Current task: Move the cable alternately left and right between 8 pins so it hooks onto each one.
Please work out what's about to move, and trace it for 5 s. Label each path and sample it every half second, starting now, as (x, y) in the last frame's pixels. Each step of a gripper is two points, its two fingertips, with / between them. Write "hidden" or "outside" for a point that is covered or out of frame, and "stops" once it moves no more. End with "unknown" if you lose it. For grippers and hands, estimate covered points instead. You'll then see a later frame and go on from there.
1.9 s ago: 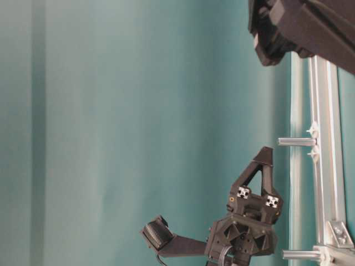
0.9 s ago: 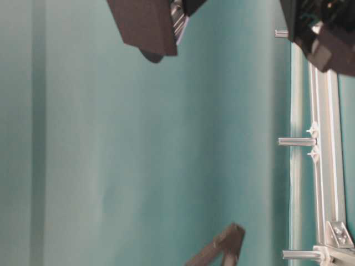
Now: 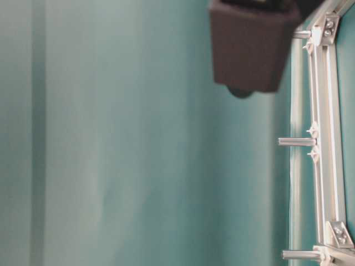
robot's right gripper: outside outside outside (348, 68)/(340, 70) outside outside outside outside outside outside/(346, 259) (311, 262)/(313, 245)

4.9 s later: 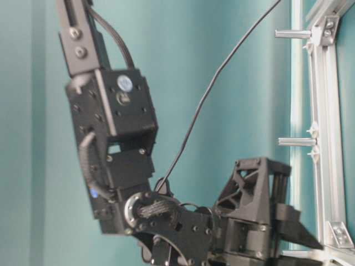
white flat cable: (328, 258) (315, 264) (294, 261) (304, 262) (308, 250) (311, 236) (311, 218) (314, 204) (317, 190) (315, 163) (315, 157)
robot's right gripper: (320, 262)/(321, 244) outside outside/(280, 260) (289, 256)/(291, 243) (284, 234)/(286, 222) (297, 227)/(300, 214) (291, 188)/(296, 175) (299, 158)/(301, 143) (291, 142)/(285, 131) (290, 98)/(283, 91) (289, 89)/(281, 87)

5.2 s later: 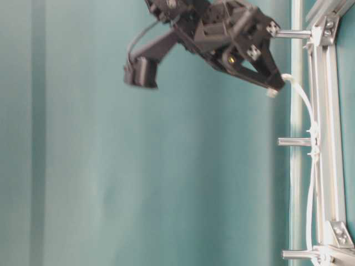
white flat cable: (315, 155) (302, 151) (296, 148) (305, 149) (313, 150) (314, 149) (311, 143) (310, 134) (309, 131) (309, 130) (309, 155)
robot's right gripper: (282, 82)/(275, 81) (269, 68)/(262, 71) (262, 55)/(256, 58) (286, 36)/(279, 41) (294, 61)/(286, 65) (279, 52)/(272, 54) (279, 36)/(272, 38) (293, 3)/(286, 5) outside outside outside

